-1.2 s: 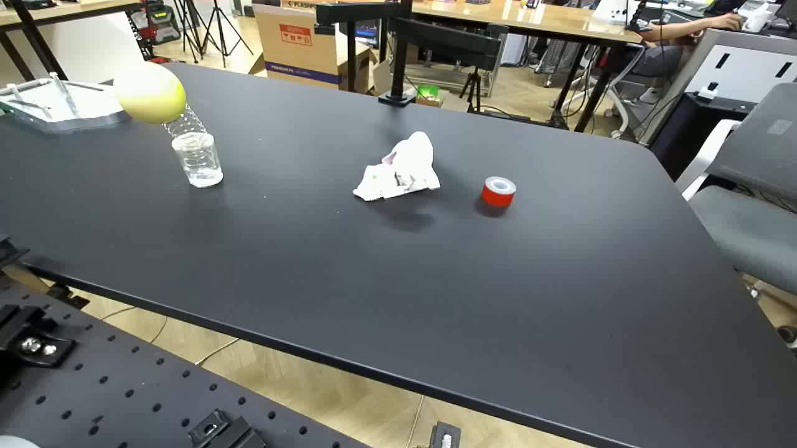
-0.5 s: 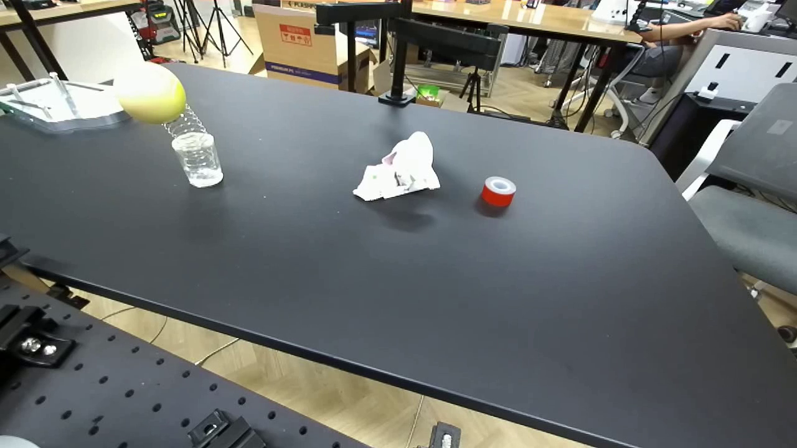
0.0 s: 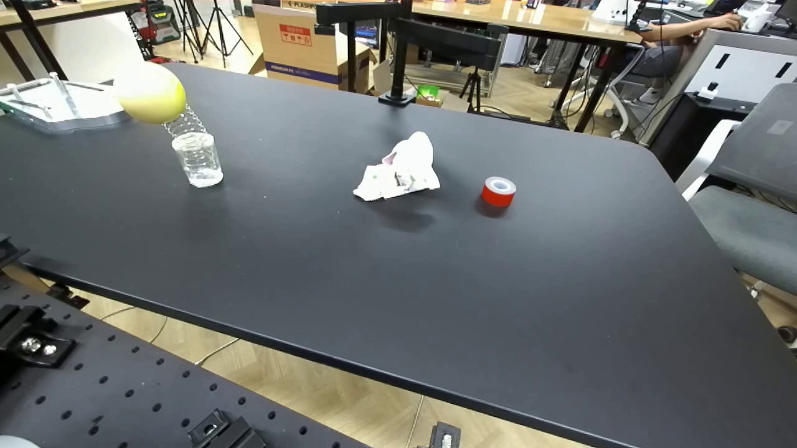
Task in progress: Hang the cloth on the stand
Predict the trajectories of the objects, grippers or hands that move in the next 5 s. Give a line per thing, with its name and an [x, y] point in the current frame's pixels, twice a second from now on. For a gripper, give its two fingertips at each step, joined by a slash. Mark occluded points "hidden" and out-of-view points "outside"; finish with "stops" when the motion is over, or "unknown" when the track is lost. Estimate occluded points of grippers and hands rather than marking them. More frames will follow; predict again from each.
gripper: outside outside outside outside outside outside [468, 51]/[407, 58] [458, 96]/[400, 101] [450, 115]/[396, 120] [444, 137]/[393, 141] [435, 156]/[395, 158]

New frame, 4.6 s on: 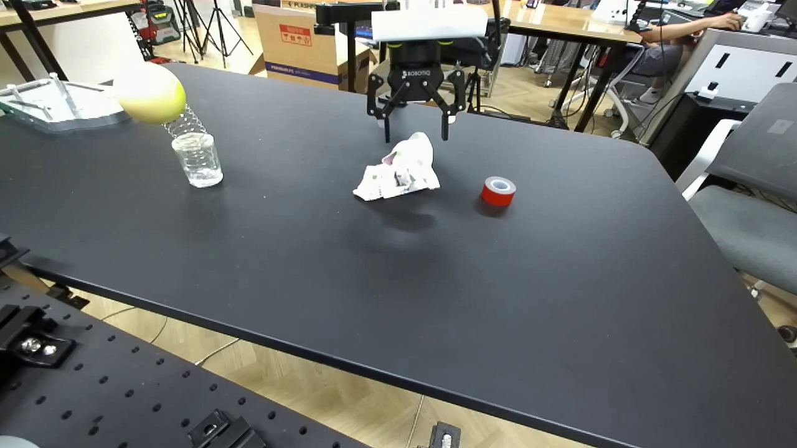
white cloth: [401, 171] [401, 171] [400, 166] [394, 112] [379, 36] [364, 9] [355, 9] [344, 12] [339, 16] stops
gripper: [443, 140]/[391, 144] [432, 160]/[397, 162] [415, 153]/[406, 153] [409, 92]/[405, 92] outside outside outside outside outside outside outside

